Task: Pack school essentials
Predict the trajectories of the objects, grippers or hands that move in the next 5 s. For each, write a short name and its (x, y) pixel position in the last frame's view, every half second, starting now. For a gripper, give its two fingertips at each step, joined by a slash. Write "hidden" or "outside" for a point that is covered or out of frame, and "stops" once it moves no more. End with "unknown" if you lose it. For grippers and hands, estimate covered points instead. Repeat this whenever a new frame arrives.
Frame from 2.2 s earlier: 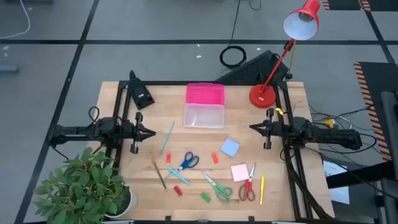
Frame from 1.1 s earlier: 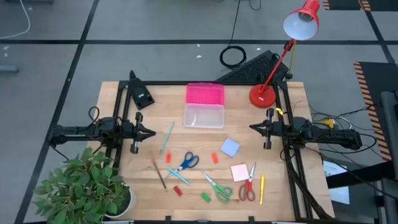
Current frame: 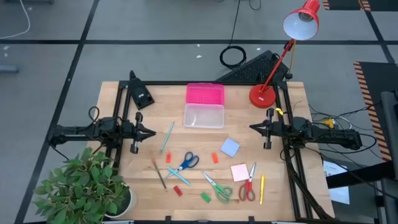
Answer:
robot's left gripper: (156, 134)/(156, 135) (156, 134)/(156, 135) (156, 134)/(156, 135) (156, 134)/(156, 135) (156, 133)/(156, 134) (151, 125)/(151, 127) (150, 116)/(150, 118) (155, 113)/(155, 115) (163, 113)/(163, 114) (164, 110)/(165, 112) (171, 121)/(171, 123)
robot's right gripper: (248, 128)/(248, 128) (248, 128)/(248, 128) (248, 128)/(248, 128) (248, 128)/(248, 128) (248, 128)/(248, 128) (248, 128)/(248, 128) (248, 128)/(248, 128) (248, 128)/(248, 128) (251, 125)/(251, 125) (248, 116)/(248, 116) (242, 114)/(242, 114)

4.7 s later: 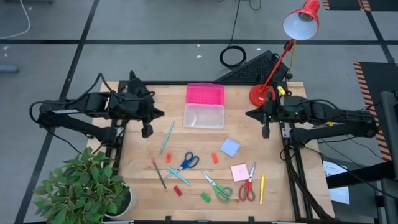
teal pencil: (167, 138) (167, 138) (167, 138) (167, 138) (167, 138) (167, 138) (167, 138) (166, 138) (164, 138) (164, 135) (175, 130)
robot's left gripper: (165, 113)/(165, 115) (172, 126)/(172, 127) (165, 130)/(166, 131) (164, 133)/(168, 136) (163, 132)/(169, 136) (164, 134)/(168, 137) (165, 136)/(167, 137) (166, 137)/(167, 138) (165, 137)/(166, 138) (166, 135)/(167, 136) (177, 129)/(177, 129)
robot's right gripper: (245, 113)/(245, 113) (241, 115)/(241, 115) (237, 118)/(237, 118) (229, 115)/(229, 115) stops

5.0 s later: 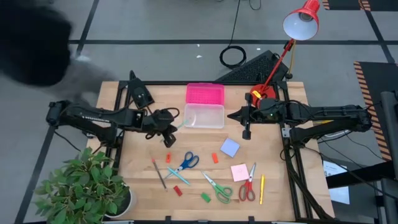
teal pencil: (175, 130) (186, 125) (197, 120) (205, 116) (205, 117) (203, 120) (203, 121) stops
robot's left gripper: (177, 129)/(177, 129) (186, 124)/(187, 125) (197, 117)/(198, 118) (207, 116)/(207, 117) (205, 117)/(205, 118) (202, 120)/(202, 120) (202, 119)/(202, 122) (199, 116)/(200, 119) (186, 136)/(187, 141) (181, 158)/(181, 163) (183, 152)/(183, 157)
robot's right gripper: (228, 116)/(228, 116) (228, 117)/(228, 117) (231, 118)/(231, 118) (231, 117)/(231, 117) (231, 117)/(231, 117) (231, 117)/(231, 117) (231, 117)/(231, 117) (230, 116)/(230, 116) (225, 130)/(225, 130) (217, 157)/(217, 155) (210, 162)/(209, 155)

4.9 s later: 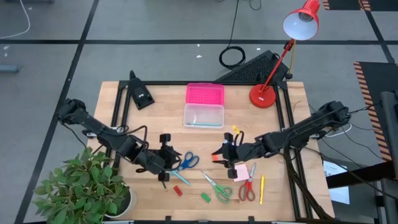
light blue pen: (179, 176) (179, 176) (179, 176) (179, 176) (178, 177) (176, 178) (176, 179) (183, 175) (198, 159) (208, 133) (208, 120)
robot's left gripper: (182, 154)/(182, 159) (182, 146)/(182, 151) stops
robot's right gripper: (212, 161)/(212, 155) (197, 176)/(196, 169) (184, 185)/(183, 178) (183, 185)/(183, 177) (184, 184)/(184, 176) (184, 180)/(185, 177) (185, 179)/(185, 177) (191, 175)/(191, 174) (209, 161)/(209, 160) (217, 130)/(217, 129) (212, 118)/(212, 117)

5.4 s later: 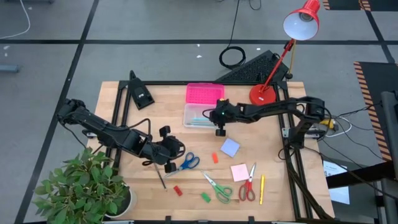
robot's left gripper: (184, 146)/(184, 151) (184, 146)/(184, 151) (184, 146)/(184, 151) (183, 147)/(184, 152) (173, 157)/(174, 161) (164, 161)/(167, 163) (158, 173)/(161, 175) (157, 173)/(160, 174) (156, 173)/(159, 174) (156, 169)/(159, 170) (156, 168)/(158, 169)
robot's right gripper: (210, 120)/(210, 119) (209, 122)/(209, 121) (209, 123)/(209, 119) (217, 129)/(217, 122) (227, 140)/(226, 134) stops

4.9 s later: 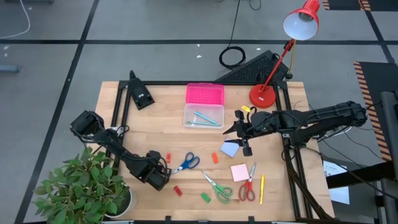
dark pencil with red eraser: hidden hidden (170, 169) (169, 166) (169, 167) (169, 167) (170, 167) (170, 167) (178, 159) (190, 145) (195, 144)
robot's left gripper: (155, 168)/(159, 169) (156, 167)/(157, 167) (163, 158)/(163, 158) (173, 164)/(175, 166) (168, 164)/(172, 166) (167, 164)/(173, 167) (169, 165)/(170, 165) (170, 165)/(170, 165) (180, 157)/(180, 158) (194, 143)/(194, 144) (199, 140)/(199, 141)
robot's right gripper: (224, 141)/(223, 134) (224, 141)/(223, 134) (223, 142)/(222, 135) (221, 143)/(220, 136) (221, 143)/(220, 136) (220, 142)/(219, 135) (220, 142)/(219, 135) (220, 142)/(219, 136) (217, 142)/(216, 136) (217, 142)/(216, 135) (211, 149)/(210, 139)

